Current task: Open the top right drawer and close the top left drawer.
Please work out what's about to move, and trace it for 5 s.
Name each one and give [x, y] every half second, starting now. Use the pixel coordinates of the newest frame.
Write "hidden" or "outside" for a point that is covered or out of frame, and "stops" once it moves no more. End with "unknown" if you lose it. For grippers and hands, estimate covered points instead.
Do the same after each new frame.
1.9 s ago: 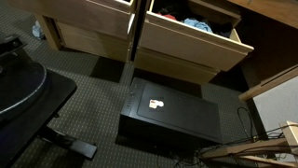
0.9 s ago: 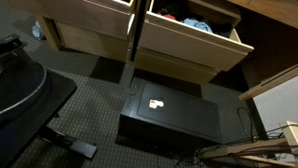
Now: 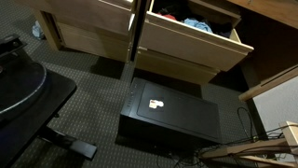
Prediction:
light wooden drawer: [87, 11] [89, 10] [91, 10] [93, 9] [95, 9] [96, 8] [97, 8] [97, 8] [98, 8] [99, 8] [102, 6]

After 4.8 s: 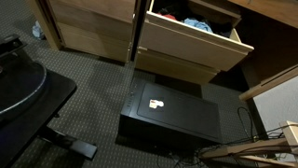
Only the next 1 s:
light wooden drawer: [101, 7] [105, 5] [108, 4]

